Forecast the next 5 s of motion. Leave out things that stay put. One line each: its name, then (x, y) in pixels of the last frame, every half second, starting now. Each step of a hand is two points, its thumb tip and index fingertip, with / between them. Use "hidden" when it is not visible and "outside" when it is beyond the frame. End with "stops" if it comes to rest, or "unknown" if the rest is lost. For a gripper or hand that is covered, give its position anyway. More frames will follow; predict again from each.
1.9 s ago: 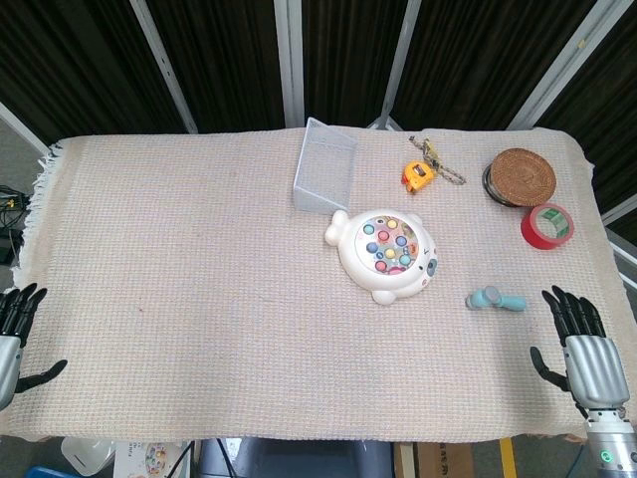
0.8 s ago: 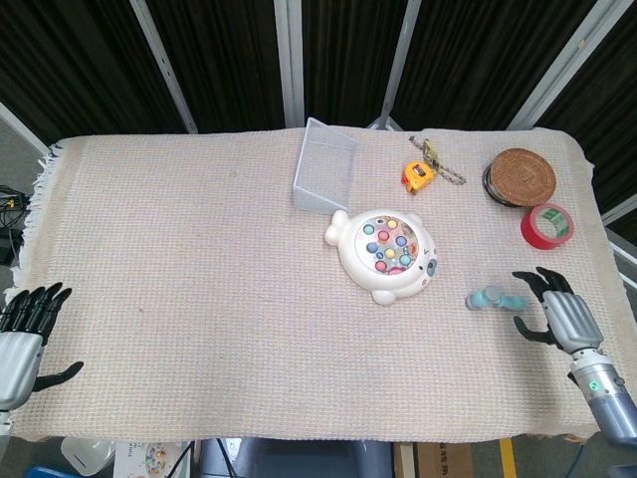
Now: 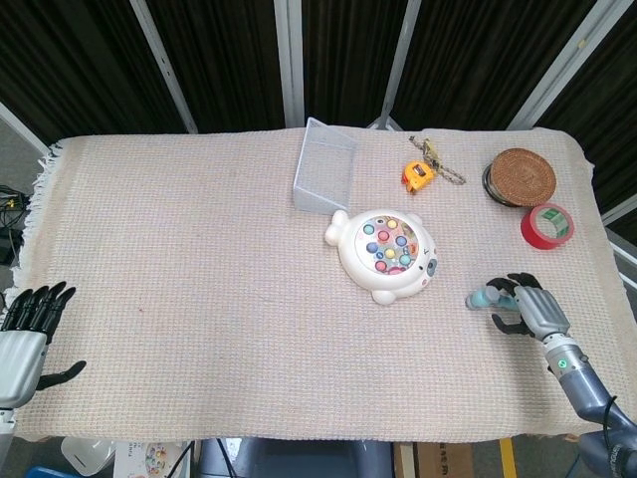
light blue toy hammer: (495, 300) (495, 300) (495, 300) (494, 304) (493, 301) (489, 296) (456, 280) (429, 265) (422, 254) (419, 252) (416, 246)
right robot hand: (493, 315)/(487, 284) (495, 314)/(493, 286) (495, 309)/(494, 288) (494, 309)/(491, 293) (493, 305)/(491, 289) (488, 301)/(488, 284) (457, 285)/(456, 267) (432, 271)/(430, 253) (426, 259)/(425, 242) (423, 257)/(422, 240) (420, 252)/(418, 234)

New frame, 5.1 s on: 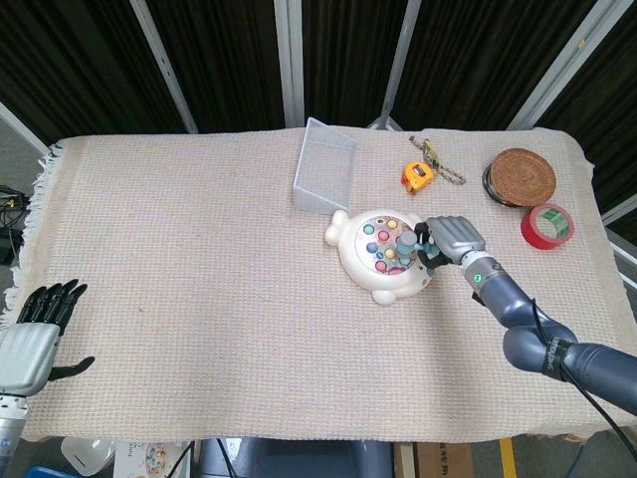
light blue toy hammer: (416, 245) (411, 245) (423, 246) (453, 266) (472, 277) (476, 279) (478, 280) stops
right robot hand: (419, 251)/(417, 233) (413, 251)/(412, 234) (425, 253)/(424, 235) (454, 273)/(455, 255) (470, 283)/(472, 265) (474, 285)/(476, 267) (474, 287)/(477, 270) stops

